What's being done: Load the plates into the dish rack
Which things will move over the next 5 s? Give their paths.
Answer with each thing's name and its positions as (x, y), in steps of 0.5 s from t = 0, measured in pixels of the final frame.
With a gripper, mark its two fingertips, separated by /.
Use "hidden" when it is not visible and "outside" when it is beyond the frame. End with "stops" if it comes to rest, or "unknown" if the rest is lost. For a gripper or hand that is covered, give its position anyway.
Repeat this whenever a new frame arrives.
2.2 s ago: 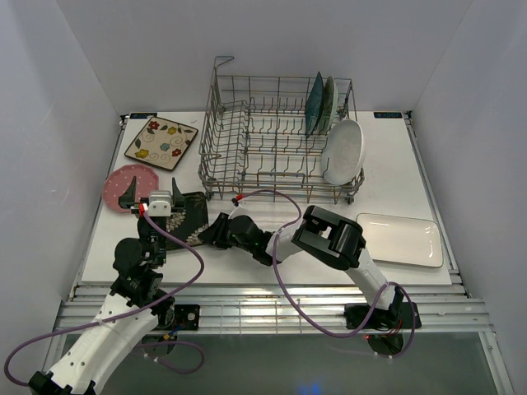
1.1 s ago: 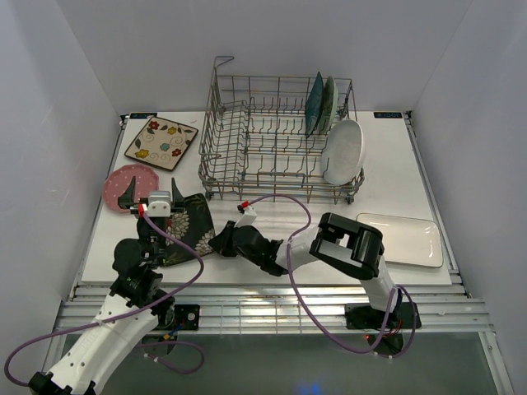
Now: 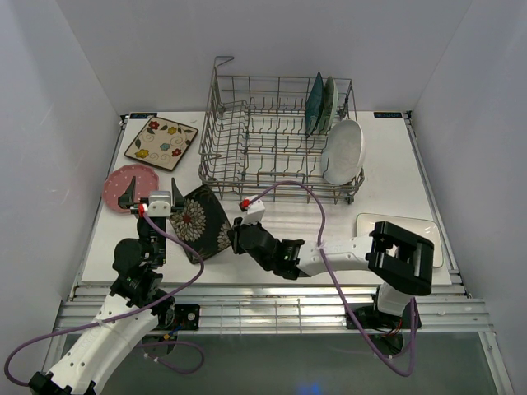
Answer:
black floral square plate: (200, 225) (213, 222) (224, 210) (236, 189) (251, 147) (270, 107) (293, 86) (294, 81) (295, 81) (300, 88) (298, 91)
robot's right gripper: (228, 231)/(229, 230) (240, 226)/(242, 225) (252, 214)/(253, 213) (266, 193)/(268, 192) (283, 152)/(285, 151) (293, 123)/(295, 122) (309, 94)/(311, 95) (299, 88)/(300, 88) (301, 83)/(302, 83) (305, 91)/(306, 91) (303, 91)/(304, 91)

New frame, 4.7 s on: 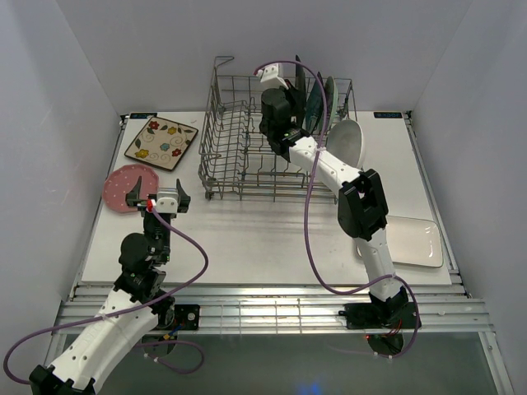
black floral square plate: (299, 92) (298, 91) (296, 89) (295, 87) (293, 91) (290, 97) (289, 99) (289, 103) stops
robot's right gripper: (303, 92)/(304, 92) (302, 90)/(303, 90) (297, 88)/(299, 88) (297, 87)/(299, 87) (296, 89)/(297, 89) (292, 97)/(293, 96) (290, 98)/(291, 98) (290, 104)/(291, 104) (292, 103)/(293, 103) (286, 104)/(302, 101) (286, 98)/(308, 96)

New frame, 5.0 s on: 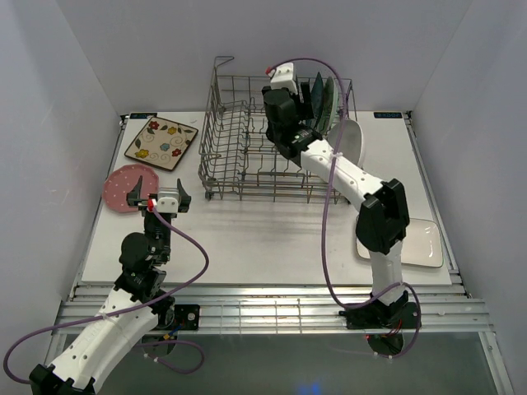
robot's left gripper: (143, 175)/(178, 178) (153, 175)/(187, 181) (191, 179)/(218, 196) (240, 186)/(258, 211) (281, 205)/(294, 231) (306, 210)/(323, 232) (321, 219)/(342, 232) (332, 226)/(354, 236) (345, 227)/(369, 234) (345, 234)/(368, 237) (353, 238)/(370, 240)
robot's right gripper: (287, 100)/(311, 98) (324, 144)/(350, 146) (337, 167)/(363, 169) (338, 195)/(361, 197) (350, 207)/(372, 213) (360, 213)/(381, 223) (370, 215)/(390, 227) (381, 216)/(399, 230) (387, 217)/(405, 231) stops

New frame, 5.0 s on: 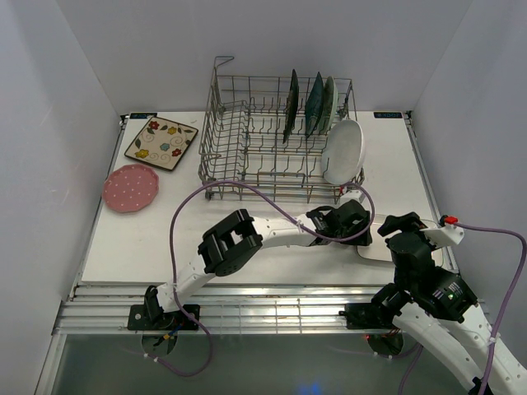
white rectangular plate: (400, 240) (401, 240) (395, 242) (383, 241) (368, 233) (350, 224) (333, 224) (320, 230) (306, 230) (294, 232) (290, 231)
robot's left gripper: (353, 238)/(370, 240) (359, 238)/(364, 239) (353, 240)/(357, 240) (341, 235)/(344, 236) (326, 225)/(330, 226) (314, 216)/(317, 218) (300, 210)/(302, 212) (291, 208)/(293, 210) (280, 202)/(281, 204) (277, 201)/(278, 203) (276, 197)/(276, 199)
robot's right gripper: (390, 216)/(407, 231) (390, 216)/(407, 231) (391, 216)/(408, 231) (391, 217)/(408, 231) (389, 216)/(407, 230) (386, 213)/(404, 226) (379, 212)/(399, 223) (359, 208)/(382, 214) (334, 207)/(358, 206) (316, 211)/(338, 204) (305, 216)/(324, 206)

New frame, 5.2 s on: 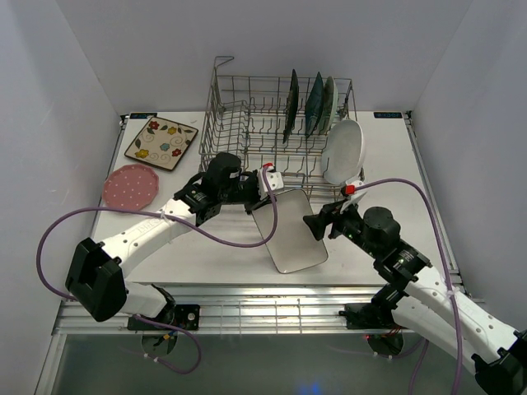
white rectangular plate: (289, 230) (280, 228) (278, 232) (276, 234) (277, 231) (281, 230) (286, 227) (290, 219) (289, 193) (299, 160) (304, 140)
robot's left gripper: (276, 197)/(276, 199) (277, 195)/(277, 197) (276, 197)/(277, 199) (275, 199)/(275, 202) (275, 198)/(276, 200) (277, 178)/(280, 196) (272, 162)/(281, 192) (242, 148)/(262, 177) (231, 154)/(254, 179) (224, 154)/(248, 177) (224, 153)/(249, 175)
robot's right gripper: (303, 217)/(322, 206) (299, 219)/(314, 210) (295, 223)/(306, 214) (291, 223)/(296, 218) (293, 219)/(294, 218) (300, 219)/(301, 218) (302, 218)/(304, 217) (308, 208)/(309, 208) (309, 182)/(311, 182) (319, 151)/(321, 150) (322, 125)/(324, 124)

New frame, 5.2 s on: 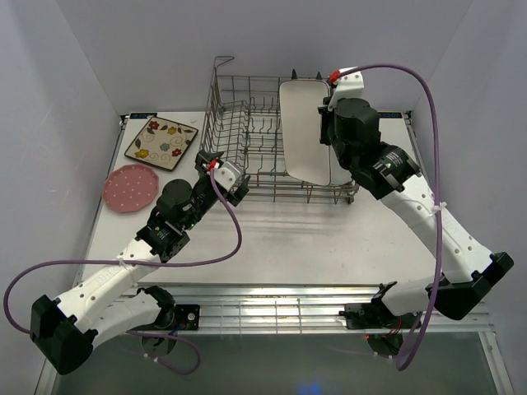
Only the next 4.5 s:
white rectangular plate: (306, 132) (313, 122) (315, 122) (316, 131) (314, 139) (309, 141) (314, 138) (318, 138) (316, 142) (315, 144)
robot's right gripper: (327, 116)/(329, 116) (331, 108)/(333, 108) (331, 105)/(333, 105) (329, 113)/(331, 113) (325, 122)/(326, 122) (320, 124)/(321, 124) (324, 124)/(326, 124) (332, 121)/(334, 121) (328, 125)/(329, 125) (327, 124)/(328, 124)

